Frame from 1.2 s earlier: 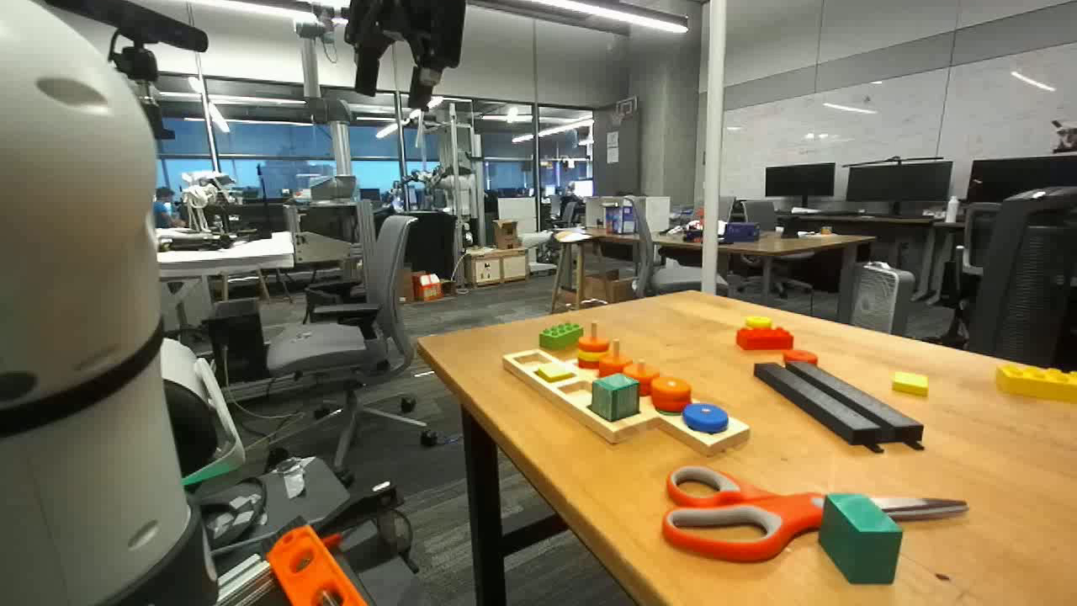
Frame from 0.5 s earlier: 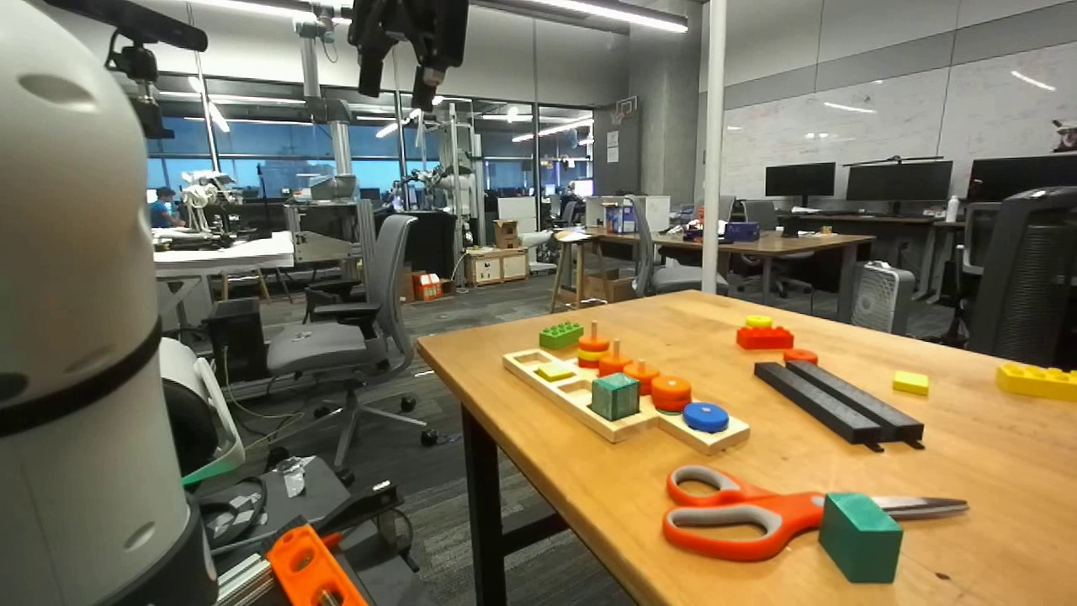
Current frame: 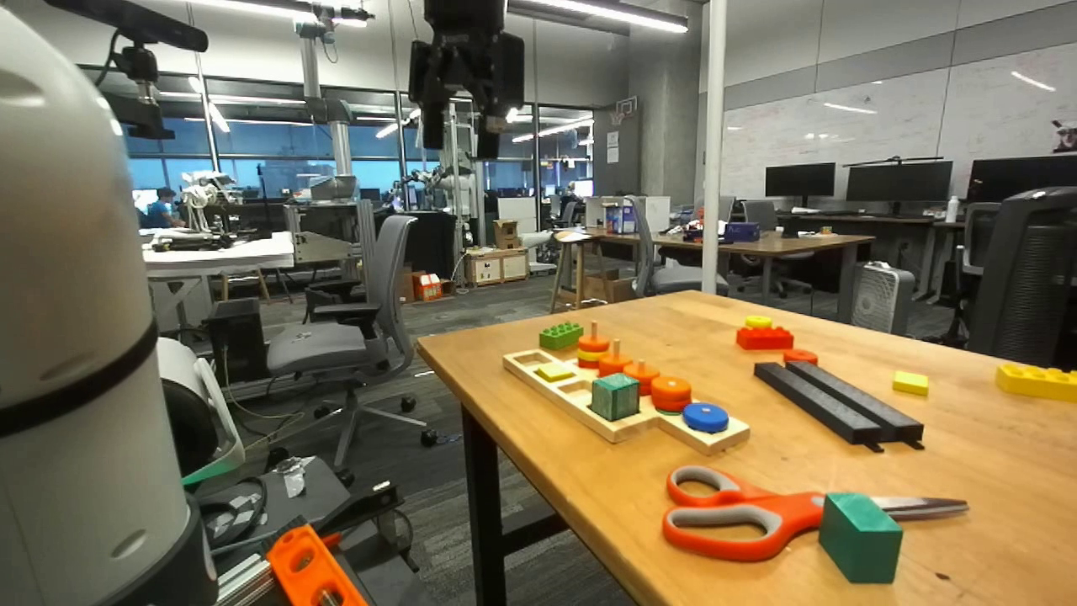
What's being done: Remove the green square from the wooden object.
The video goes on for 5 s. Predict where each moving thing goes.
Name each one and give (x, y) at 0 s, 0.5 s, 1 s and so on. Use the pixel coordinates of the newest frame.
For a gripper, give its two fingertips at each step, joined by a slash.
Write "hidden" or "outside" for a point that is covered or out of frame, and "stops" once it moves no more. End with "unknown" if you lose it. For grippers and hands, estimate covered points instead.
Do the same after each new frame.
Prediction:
green square block: (614, 397) (614, 397) (614, 397) (614, 397) (614, 397) (618, 398) (630, 391) (663, 344) (758, 302) (925, 385) (1071, 460)
gripper: (488, 157)/(437, 150) (574, 253)/(512, 248) (645, 330)/(570, 315) (666, 393)/(587, 367) (661, 417)/(583, 385) (647, 418)/(600, 398) (641, 411)/(614, 399) (664, 358)/(637, 349) (781, 270)/(748, 263) (1004, 346)/(960, 327) outside

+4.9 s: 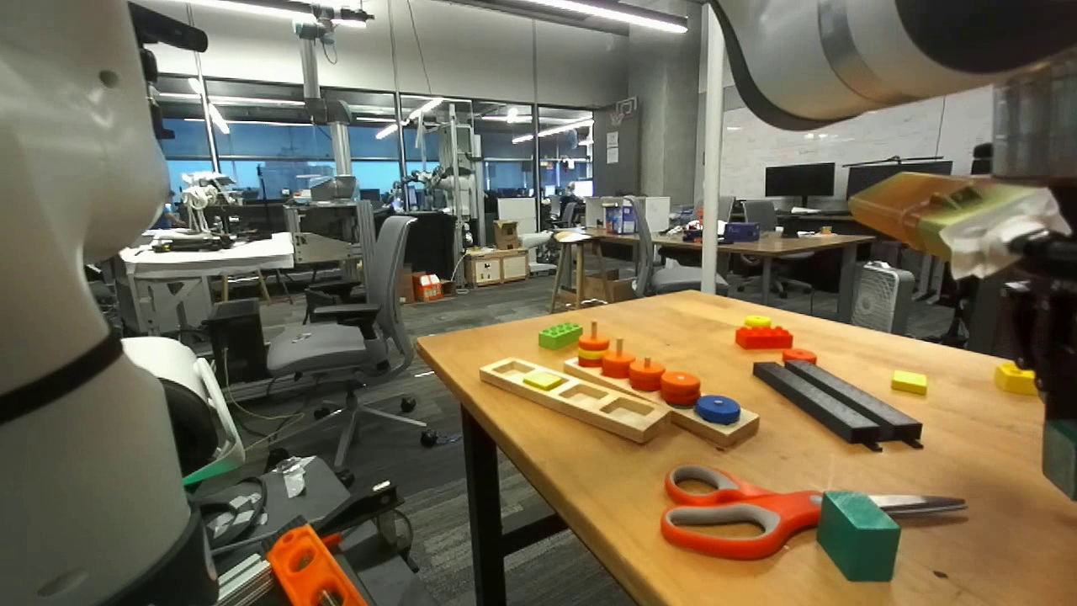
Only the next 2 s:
green square block: (1070, 458) (1072, 471) (1074, 485) stops
gripper: outside/(1072, 454) outside outside/(1041, 380) (917, 308)/(833, 281) (686, 217)/(619, 219)

